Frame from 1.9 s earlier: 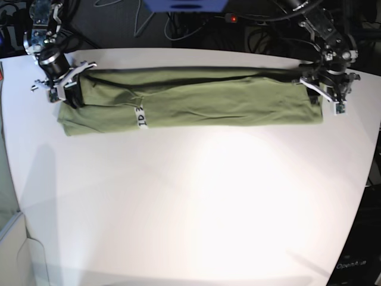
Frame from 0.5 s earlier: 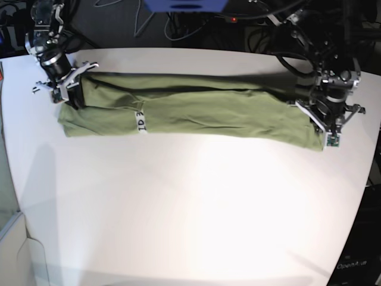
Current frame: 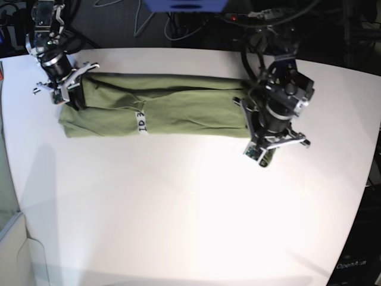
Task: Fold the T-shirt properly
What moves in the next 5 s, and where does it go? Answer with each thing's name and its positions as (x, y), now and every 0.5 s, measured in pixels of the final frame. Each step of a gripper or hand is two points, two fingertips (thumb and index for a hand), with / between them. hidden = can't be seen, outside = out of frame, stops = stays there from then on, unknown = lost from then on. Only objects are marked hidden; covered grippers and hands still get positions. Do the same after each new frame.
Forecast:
green T-shirt: (170, 107) (161, 108) (154, 107) (152, 107) (148, 106) (147, 105) (147, 104) (147, 104) (143, 104) stops
robot's left gripper: (260, 143)/(258, 141) (210, 141)/(208, 138) (176, 122)/(175, 119) (175, 118)/(174, 115) (159, 118)/(158, 114) (163, 123)/(156, 107) (184, 133)/(174, 116) (208, 111)/(205, 106) (216, 116)/(212, 113) (220, 114)/(217, 111) (223, 112)/(219, 109)
robot's right gripper: (84, 107)/(80, 108) (84, 107)/(80, 108) (84, 107)/(80, 108) (84, 107)/(80, 108) (84, 107)/(80, 108) (84, 106)/(80, 108) (84, 106)/(80, 108) (84, 107)/(80, 108) (80, 107)/(77, 108) (59, 122)/(55, 123) (82, 113)/(60, 118)

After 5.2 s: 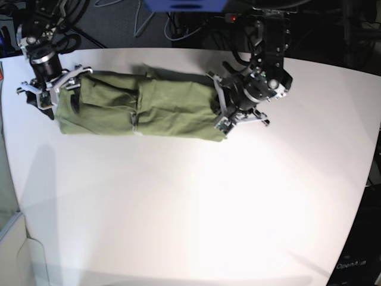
robot's right gripper: (75, 115)/(54, 119) (75, 104)/(55, 107) (76, 104)/(57, 106) (69, 106)/(64, 106) (86, 121)/(81, 124) (75, 120)/(60, 124) (73, 117)/(53, 121) (44, 122)/(24, 121) (30, 119)/(9, 115) (49, 116)/(28, 115) (47, 117)/(21, 115)

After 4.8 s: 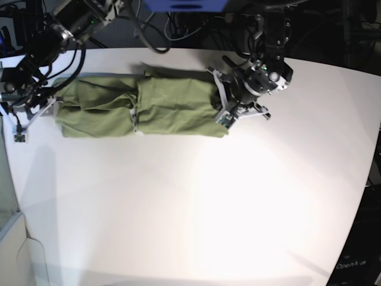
green T-shirt: (142, 104) (142, 104) (142, 104) (142, 104) (142, 105) (142, 105) (142, 108) (155, 111) (165, 118) (175, 120) (184, 120)
robot's left gripper: (221, 104)/(217, 101) (221, 104)/(217, 101) (221, 104)/(217, 101) (221, 104)/(217, 101) (221, 104)/(217, 101) (220, 105)/(217, 102) (219, 106)/(215, 103) (216, 110)/(213, 107) (214, 115)/(211, 112) (210, 123)/(207, 121) (227, 124)/(223, 121)
robot's right gripper: (43, 114)/(20, 112) (55, 116)/(29, 113) (70, 112)/(47, 110) (78, 112)/(55, 109) (80, 116)/(63, 114) (76, 116)/(74, 116) (75, 129)/(73, 129) (111, 133)/(109, 135) (146, 131)/(144, 133) (178, 129)/(176, 131) (184, 127)/(182, 130)

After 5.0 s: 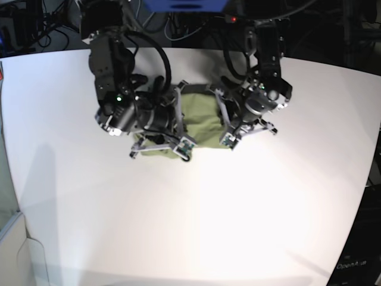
green T-shirt: (184, 120) (186, 120) (189, 121) (191, 121) (192, 120) (193, 120) (192, 120) (191, 119) (190, 119) (190, 119) (182, 125)
robot's left gripper: (227, 124)/(223, 121) (251, 134)/(247, 132) (245, 125)/(241, 123) (240, 127)/(236, 125) (239, 126)/(235, 124) (239, 126)/(235, 124) (249, 124)/(245, 122) (258, 114)/(254, 112) (267, 105)/(263, 103) (268, 91)/(264, 89) (233, 92)/(229, 89)
robot's right gripper: (184, 127)/(182, 130) (184, 126)/(182, 128) (196, 127)/(194, 130) (210, 123)/(208, 126) (220, 119)/(218, 121) (230, 111)/(218, 131) (216, 118)/(204, 140) (202, 126)/(188, 147) (186, 136)/(171, 156) (156, 140)/(156, 141) (145, 142)/(145, 143)

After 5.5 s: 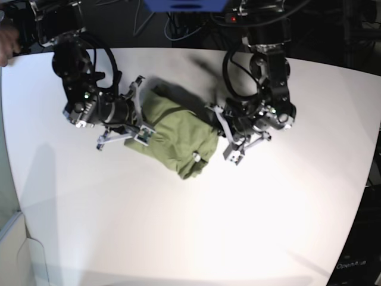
human hand: (18, 48)/(10, 59) (15, 40)/(10, 53) (14, 40)/(7, 55) (18, 39)/(9, 54) (19, 40)/(9, 54) (20, 39)/(10, 54) (20, 39)/(10, 54) (20, 39)/(10, 54) outside outside outside
robot's left gripper: (223, 129)/(219, 127) (230, 182)/(227, 181) (269, 133)/(265, 132) (265, 128)/(260, 125) (227, 156)/(223, 154) (206, 156)/(202, 154) (199, 159)/(196, 157) (199, 158)/(195, 156) (202, 158)/(198, 156) (207, 157)/(203, 155) (207, 157)/(203, 155)
robot's right gripper: (145, 123)/(145, 124) (168, 101)/(168, 101) (153, 114)/(153, 114) (180, 113)/(179, 113) (176, 108)/(176, 109) (176, 107)/(175, 108) (179, 104)/(179, 105) (188, 122)/(188, 123) (192, 111)/(192, 111) stops

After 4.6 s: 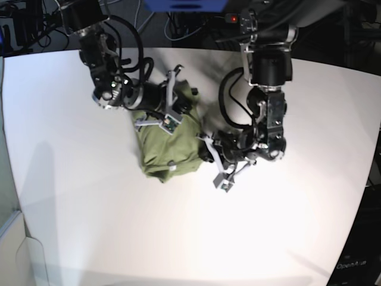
green T-shirt: (168, 132) (169, 132) (169, 132) (162, 133) (154, 133) (154, 132) (150, 135) stops
robot's left gripper: (206, 157)/(203, 155) (207, 157)/(203, 155) (213, 158)/(209, 156) (218, 163)/(215, 161) (244, 148)/(240, 145) (201, 149)/(198, 147) (187, 158)/(184, 155) (182, 177)/(178, 174) (282, 134)/(279, 131) (289, 30)/(285, 27) (245, 8)/(241, 6)
robot's right gripper: (189, 111)/(188, 111) (193, 111)/(192, 111) (192, 111)/(192, 111) (174, 112)/(174, 112) (181, 115)/(181, 116) (103, 137)/(102, 137) (48, 102)/(48, 102) (66, 56)/(66, 56) (55, 24)/(54, 24) outside outside

